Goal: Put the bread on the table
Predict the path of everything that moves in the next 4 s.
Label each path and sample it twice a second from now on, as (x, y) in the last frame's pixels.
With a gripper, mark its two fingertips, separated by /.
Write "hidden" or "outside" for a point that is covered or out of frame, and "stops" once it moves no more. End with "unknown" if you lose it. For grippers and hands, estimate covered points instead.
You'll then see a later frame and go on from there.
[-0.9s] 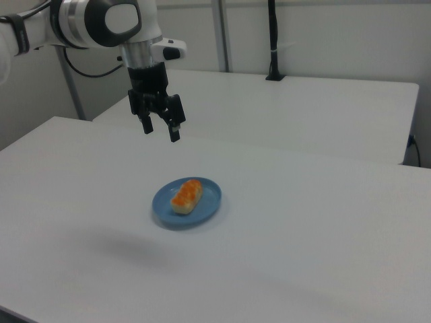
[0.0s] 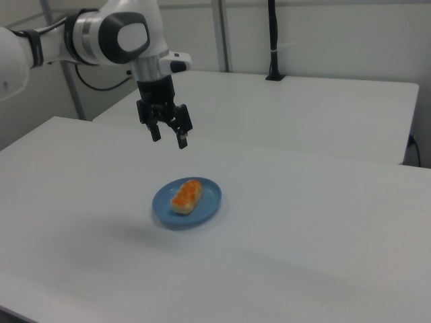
orange-topped bread: (187, 196) (187, 196) (200, 191) (214, 185) (235, 189) (271, 219) (277, 224) stops
gripper: (183, 147)/(159, 141) (192, 177)/(169, 172) (195, 200)/(174, 197) (194, 192)/(185, 192) (251, 191)/(236, 191) (284, 221)/(269, 220) (294, 220)/(265, 218) (235, 156)/(207, 149) (150, 135)/(124, 129)

